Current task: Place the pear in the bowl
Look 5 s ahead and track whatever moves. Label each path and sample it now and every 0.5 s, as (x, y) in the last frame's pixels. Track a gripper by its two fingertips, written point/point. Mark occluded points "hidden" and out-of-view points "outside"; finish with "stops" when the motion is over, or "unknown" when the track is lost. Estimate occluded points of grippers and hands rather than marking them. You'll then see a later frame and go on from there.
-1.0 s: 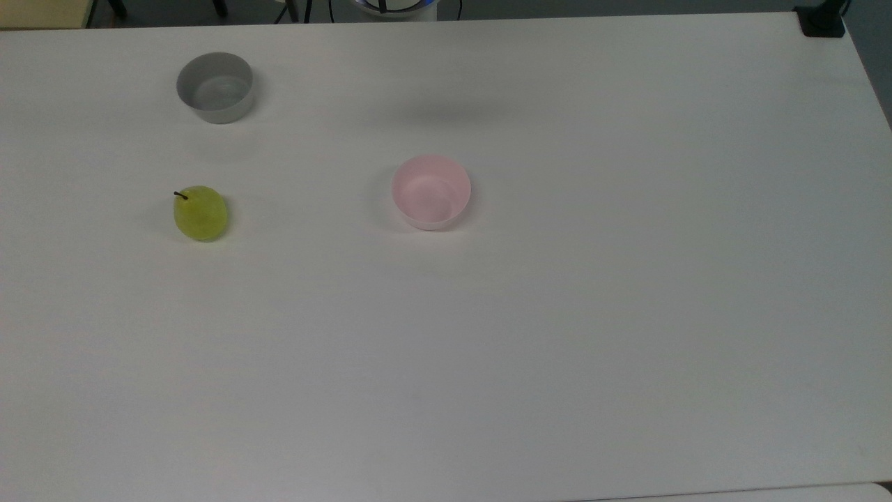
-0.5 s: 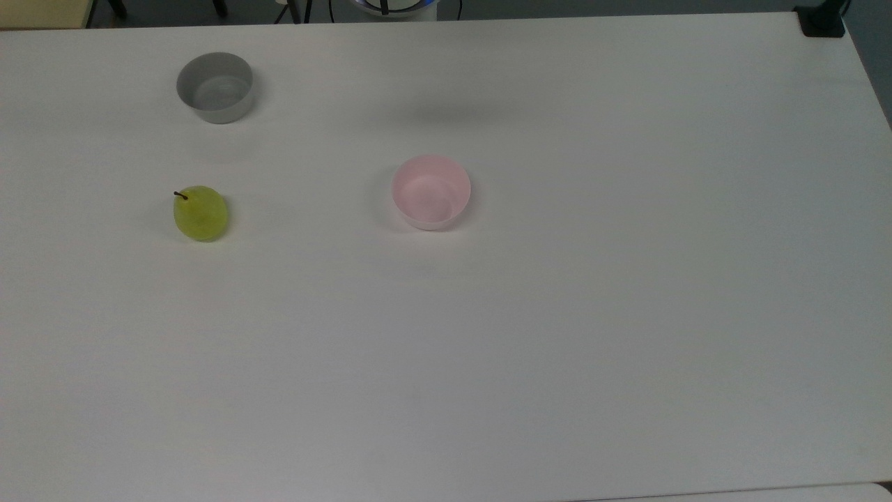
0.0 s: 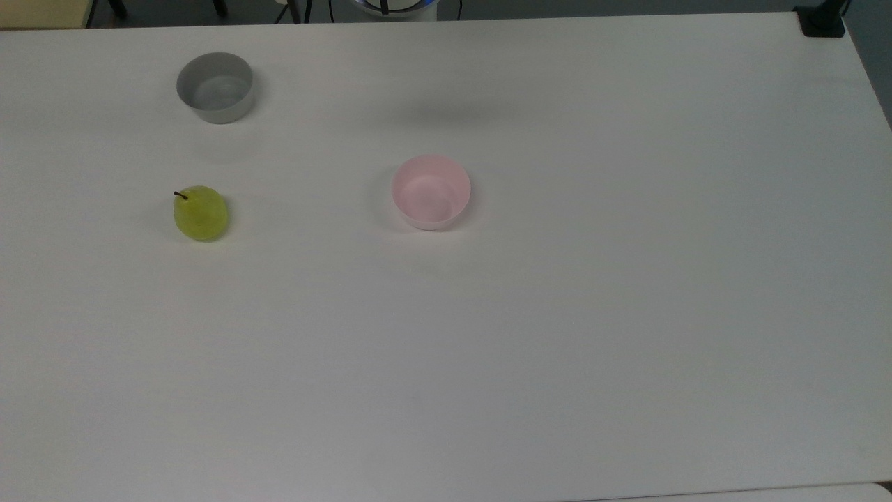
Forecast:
green pear: (201, 213) (201, 213) (201, 213) (201, 213) (201, 213) (201, 213) (201, 213) (201, 206) (195, 161) (192, 99) (246, 51)
gripper: (302, 19)/(384, 11) (290, 26)/(370, 10) (220, 29)/(301, 16) (167, 74)/(246, 70) (147, 126)/(219, 133) (153, 180)/(218, 191) (177, 210)/(237, 219) (185, 215)/(228, 222) (176, 165)/(222, 172) (172, 96)/(223, 101) (218, 47)/(273, 47)

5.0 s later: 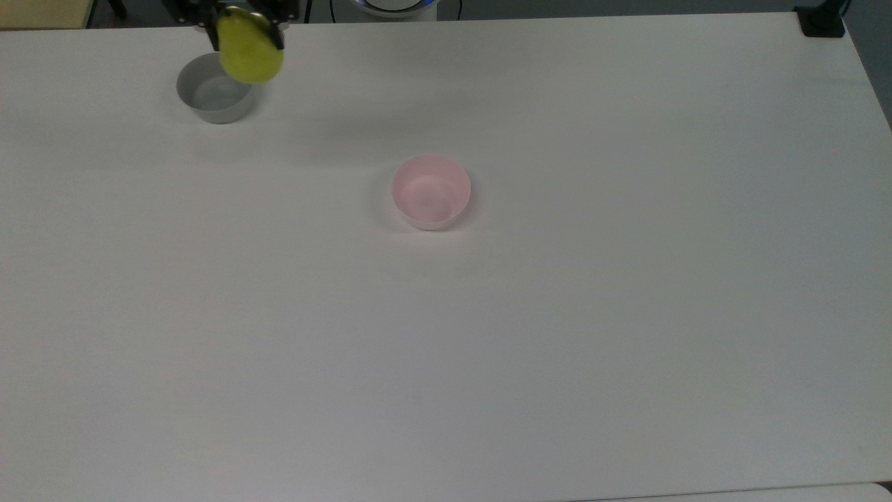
green pear: (249, 47) (323, 35) (393, 58) (422, 117) (431, 160) (435, 181) (432, 195) stops
gripper: (224, 46)/(279, 45) (295, 35)/(351, 26) (372, 68)/(425, 54) (407, 129)/(455, 118) (415, 172)/(460, 164) (424, 197)/(467, 190) (417, 199)/(464, 192) (401, 174)/(465, 168) (354, 90)/(428, 87) (290, 13)/(370, 13) (257, 17)/(340, 14)

